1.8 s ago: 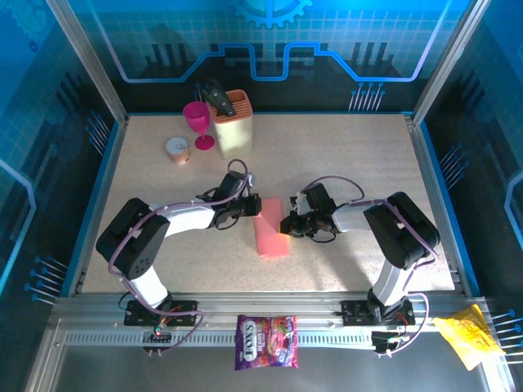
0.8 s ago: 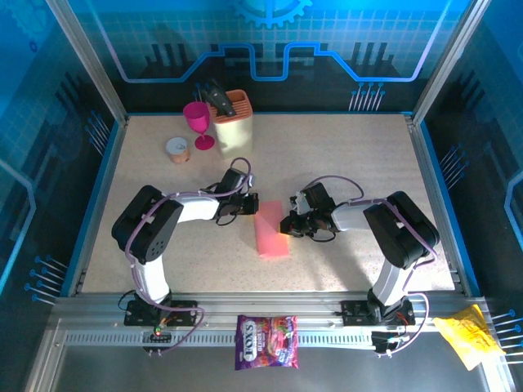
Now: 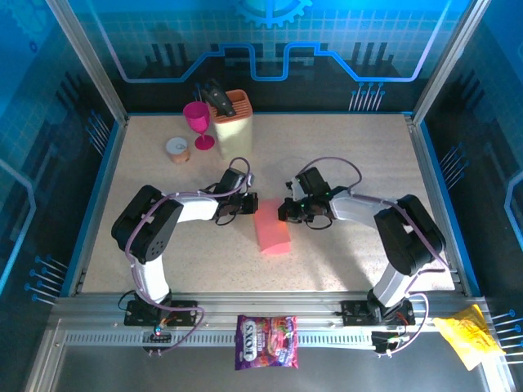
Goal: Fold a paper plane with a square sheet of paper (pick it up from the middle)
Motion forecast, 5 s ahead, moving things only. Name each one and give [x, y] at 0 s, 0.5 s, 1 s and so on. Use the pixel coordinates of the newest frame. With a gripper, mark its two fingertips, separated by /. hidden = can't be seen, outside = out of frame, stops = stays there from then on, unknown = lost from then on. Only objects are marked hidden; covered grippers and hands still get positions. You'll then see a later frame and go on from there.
robot's left gripper: [255, 204]/[255, 204] [255, 205]/[255, 205] [255, 204]/[255, 204] [255, 204]/[255, 204] [255, 205]/[255, 205] [255, 205]/[256, 205] [255, 205]/[256, 205] [255, 205]/[256, 205] [254, 206]/[255, 206] [260, 225]/[260, 225] [260, 229]/[261, 229]
robot's right gripper: [279, 218]/[279, 218] [259, 224]/[259, 224] [254, 230]/[254, 230] [257, 234]/[257, 234] [256, 240]/[256, 240] [258, 257]/[259, 257] [273, 264]/[273, 264] [258, 247]/[258, 247] [261, 251]/[261, 251] stops

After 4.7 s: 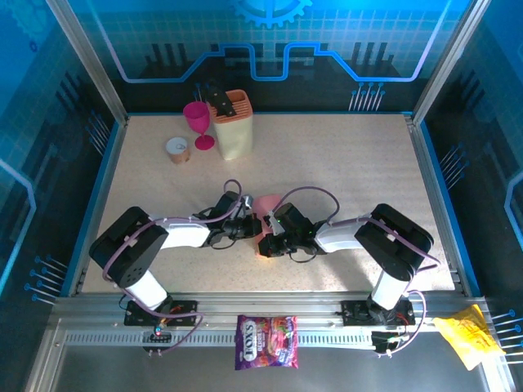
robot's left gripper: [261, 228]/[261, 228] [260, 228]/[261, 228] [260, 214]/[260, 214] [261, 210]/[261, 210] [261, 204]/[261, 204] [257, 193]/[258, 193] [246, 177]/[246, 177] [248, 182]/[249, 181] [260, 202]/[262, 202] [263, 205]/[266, 205] [254, 191]/[255, 191]
robot's right gripper: [260, 251]/[260, 251] [260, 252]/[260, 252] [260, 252]/[260, 252] [260, 251]/[260, 251] [259, 248]/[259, 248] [259, 248]/[260, 248] [259, 248]/[259, 248] [261, 241]/[261, 241] [290, 218]/[291, 218] [292, 232]/[292, 232] [278, 222]/[278, 222]

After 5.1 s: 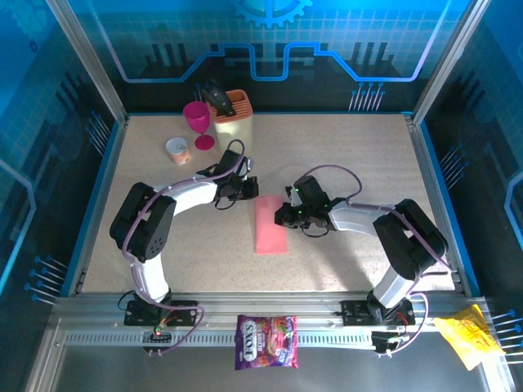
robot's left gripper: [255, 192]/[256, 192] [260, 198]/[260, 198] [261, 200]/[261, 200] [261, 200]/[261, 200] [260, 201]/[260, 201] [259, 201]/[259, 201] [261, 201]/[261, 201] [259, 205]/[260, 205] [266, 206]/[268, 206] [268, 222]/[270, 222] [267, 225]/[269, 225]
robot's right gripper: [276, 221]/[276, 221] [271, 217]/[271, 217] [259, 216]/[259, 216] [257, 223]/[257, 223] [258, 225]/[258, 225] [257, 235]/[257, 235] [253, 258]/[253, 258] [271, 258]/[271, 258] [294, 239]/[301, 240] [292, 254]/[301, 255] [289, 257]/[297, 258]

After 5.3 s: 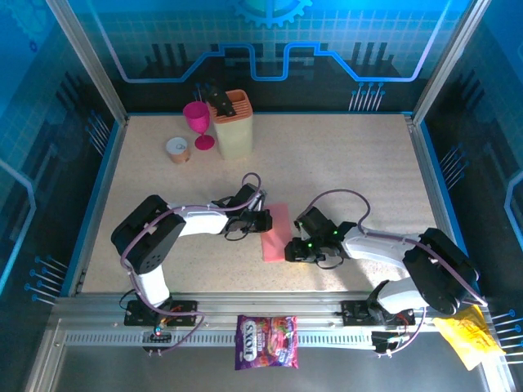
robot's left gripper: [268, 225]/[270, 225] [268, 225]/[270, 225] [269, 224]/[270, 224] [269, 224]/[270, 224] [269, 224]/[270, 224] [269, 224]/[270, 224] [269, 224]/[270, 224] [269, 224]/[270, 224] [266, 223]/[272, 223] [268, 239]/[281, 244] [279, 247]/[295, 260]
robot's right gripper: [288, 256]/[296, 257] [286, 253]/[294, 254] [284, 247]/[292, 248] [284, 248]/[292, 250] [285, 244]/[291, 246] [286, 244]/[292, 246] [285, 241]/[292, 244] [284, 236]/[290, 238] [284, 234]/[286, 235] stops

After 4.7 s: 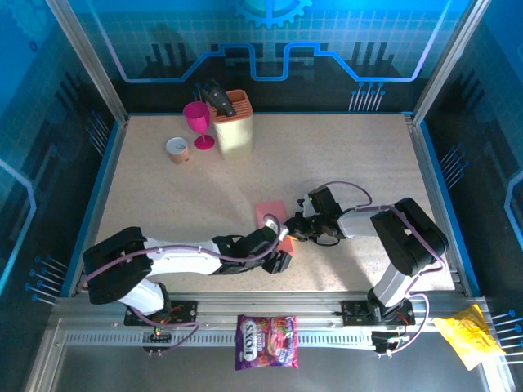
robot's left gripper: [272, 247]/[287, 257] [282, 244]/[298, 257] [289, 248]/[290, 249] [285, 245]/[285, 245] [280, 252]/[280, 252] [277, 249]/[278, 249] [276, 246]/[276, 246] [268, 237]/[268, 238] stops
robot's right gripper: [282, 233]/[284, 234] [282, 232]/[284, 234] [282, 233]/[284, 234] [289, 222]/[296, 226] [287, 214]/[287, 214] [272, 225]/[272, 225] [273, 227]/[273, 227] [271, 226]/[271, 226] [271, 226]/[271, 226] [268, 219]/[268, 219] [269, 220]/[269, 220]

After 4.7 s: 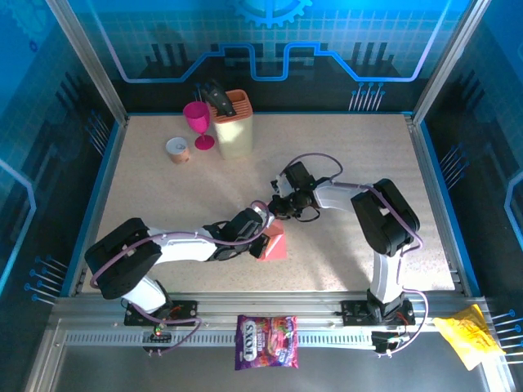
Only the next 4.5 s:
robot's left gripper: [266, 239]/[266, 240] [264, 238]/[264, 238] [258, 233]/[258, 233] stops

